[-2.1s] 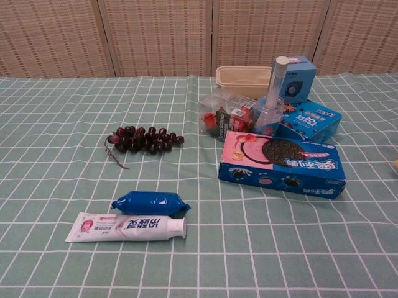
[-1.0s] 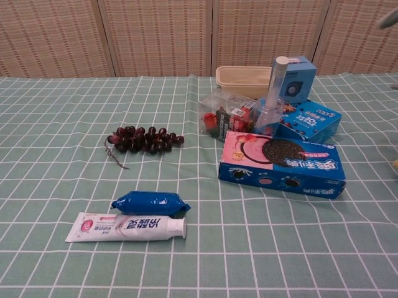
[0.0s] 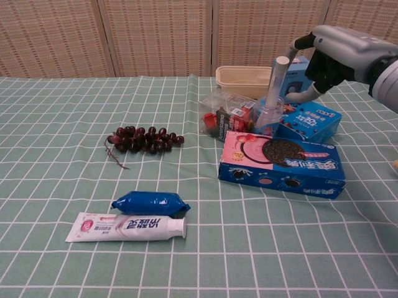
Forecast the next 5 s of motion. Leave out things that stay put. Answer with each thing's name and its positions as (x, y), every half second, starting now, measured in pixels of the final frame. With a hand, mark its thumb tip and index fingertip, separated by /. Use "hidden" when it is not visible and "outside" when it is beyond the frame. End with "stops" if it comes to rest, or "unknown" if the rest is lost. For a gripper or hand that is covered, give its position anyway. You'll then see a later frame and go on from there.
clear test tube with white cap: (272, 97) (272, 97) (274, 97) (279, 97) (278, 80) (277, 51) (270, 36) (283, 49) (282, 52) (280, 53) (286, 57)
right robot hand: (287, 97)/(284, 70) (273, 102)/(269, 81) (269, 100)/(269, 85) (275, 99)/(277, 86) (274, 82)/(276, 69) (274, 47)/(278, 30) (277, 15)/(281, 0) (283, 41)/(285, 25) (284, 41)/(285, 23) (283, 38)/(284, 21) (284, 52)/(285, 34)

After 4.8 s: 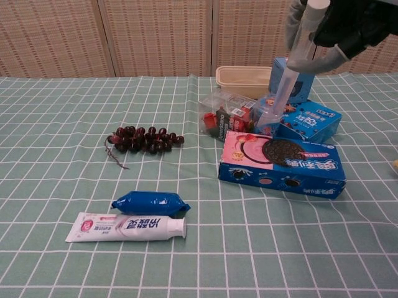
clear test tube with white cap: (297, 60) (271, 53) (294, 66) (271, 61) (284, 64) (290, 56) (292, 38) (296, 41) (290, 54) (283, 70) (279, 85)
right robot hand: (288, 64)/(290, 47) (279, 34)/(279, 16) (288, 66)/(289, 48) (275, 45)/(275, 28) (281, 60)/(281, 43) (286, 50)/(287, 33) (292, 23)/(295, 7) (293, 31)/(297, 17) (286, 50)/(289, 36) (277, 68)/(280, 56) (273, 85)/(275, 73)

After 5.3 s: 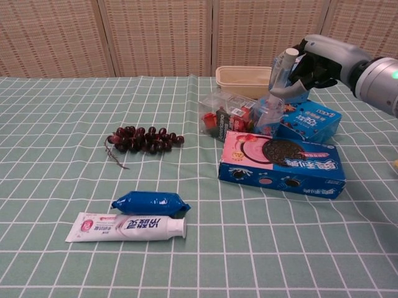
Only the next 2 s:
right robot hand: (271, 92)/(273, 81) (282, 95)/(275, 58) (351, 105)/(334, 36) outside outside

